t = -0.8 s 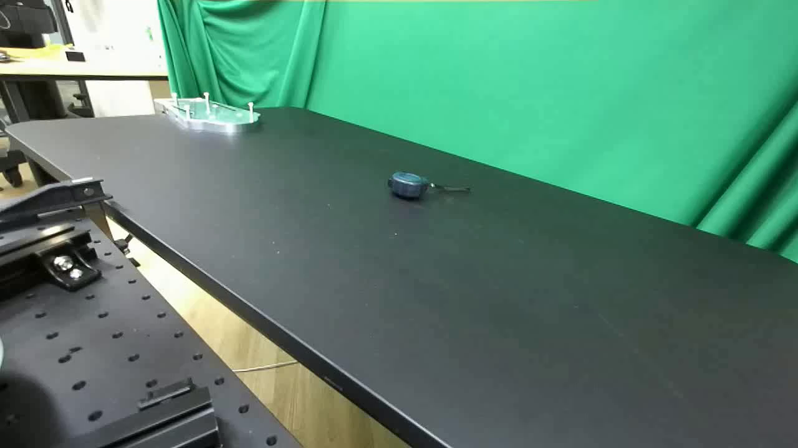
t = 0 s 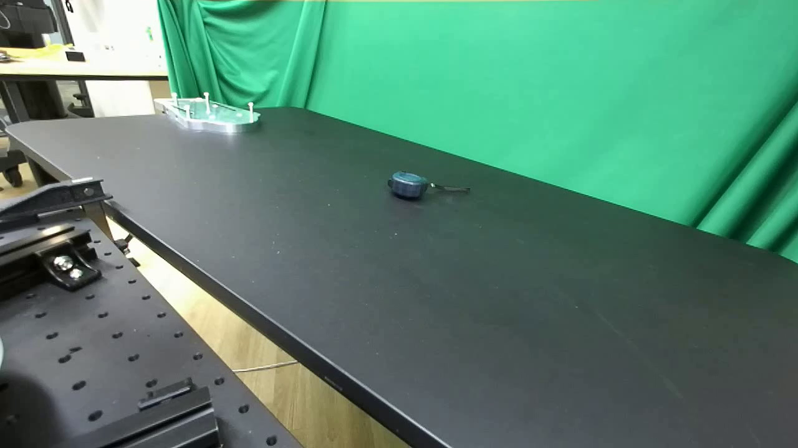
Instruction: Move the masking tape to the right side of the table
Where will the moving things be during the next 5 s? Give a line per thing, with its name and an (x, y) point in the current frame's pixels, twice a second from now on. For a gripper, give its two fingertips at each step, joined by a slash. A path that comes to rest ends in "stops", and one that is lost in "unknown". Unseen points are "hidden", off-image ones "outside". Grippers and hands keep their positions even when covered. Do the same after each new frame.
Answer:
black two-finger gripper: outside outside (434, 5)/(503, 7) (421, 55)/(484, 61) (410, 85)/(469, 92) (403, 103)/(459, 114) (390, 142)/(444, 156) (382, 163)/(434, 179) (380, 173)/(428, 188) (385, 177)/(427, 189) (393, 179)/(428, 189)

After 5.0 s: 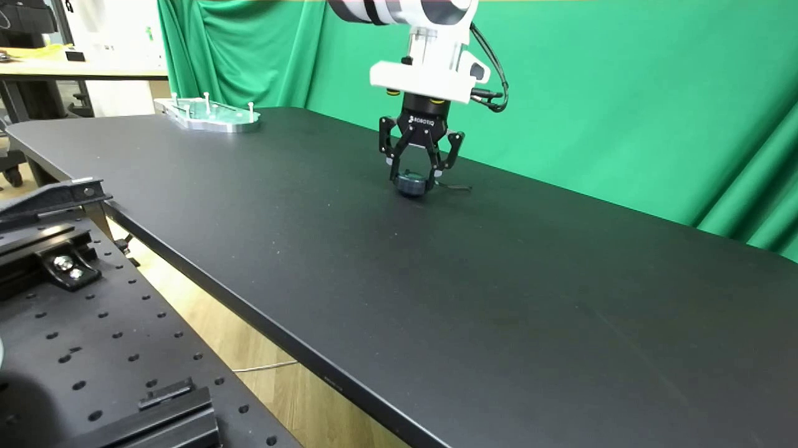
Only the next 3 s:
dark blue tape measure: (411, 184) (435, 193) (458, 202) (480, 211) (480, 219) stops
black two-finger gripper: (393, 179)/(428, 189) (415, 188)/(453, 198) (438, 197)/(478, 207) (459, 206)/(501, 216) (457, 214)/(501, 226) (454, 207)/(504, 223) (451, 195)/(507, 218)

